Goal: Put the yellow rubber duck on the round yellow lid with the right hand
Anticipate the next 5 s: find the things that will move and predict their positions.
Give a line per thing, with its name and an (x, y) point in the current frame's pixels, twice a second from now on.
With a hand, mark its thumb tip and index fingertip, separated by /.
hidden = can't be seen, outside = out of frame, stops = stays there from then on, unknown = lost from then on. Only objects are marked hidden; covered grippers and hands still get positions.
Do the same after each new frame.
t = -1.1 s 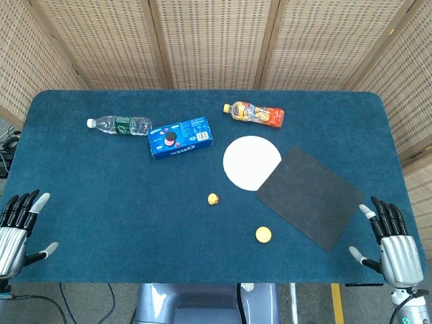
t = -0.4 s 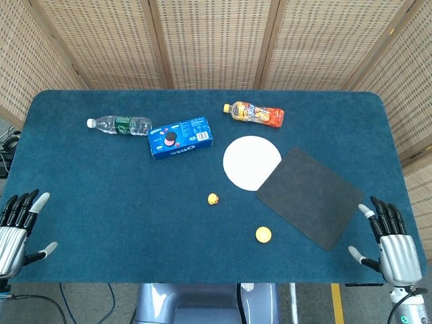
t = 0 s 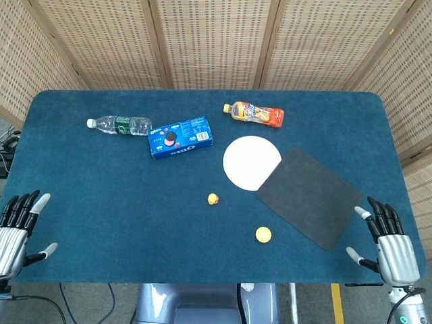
yellow rubber duck: (213, 199) (213, 199) (213, 199) (213, 199) (213, 199) (213, 199) (213, 199) (213, 202) (212, 202) (226, 205) (253, 223)
right robot hand: (348, 248)/(356, 208) (322, 233)/(324, 191) (277, 213)/(271, 182) (245, 213)/(239, 183) (226, 214)/(219, 188) (216, 210)/(209, 188) (214, 207)/(208, 189) (215, 208)/(210, 193) (214, 208)/(209, 193) (228, 212)/(223, 197) (255, 230)/(251, 214)

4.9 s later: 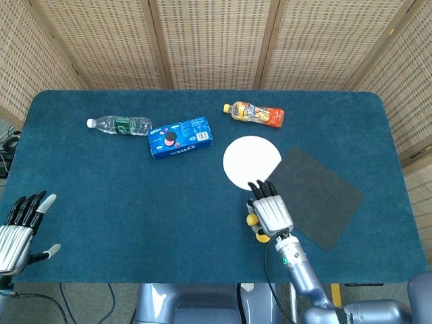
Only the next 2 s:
yellow rubber duck: (252, 219) (256, 236) (258, 234) (261, 233) (263, 234)
right robot hand: (254, 227)/(250, 211) (257, 244)/(254, 227) (260, 242)/(257, 226) (264, 240)/(260, 223) (269, 239)/(262, 217)

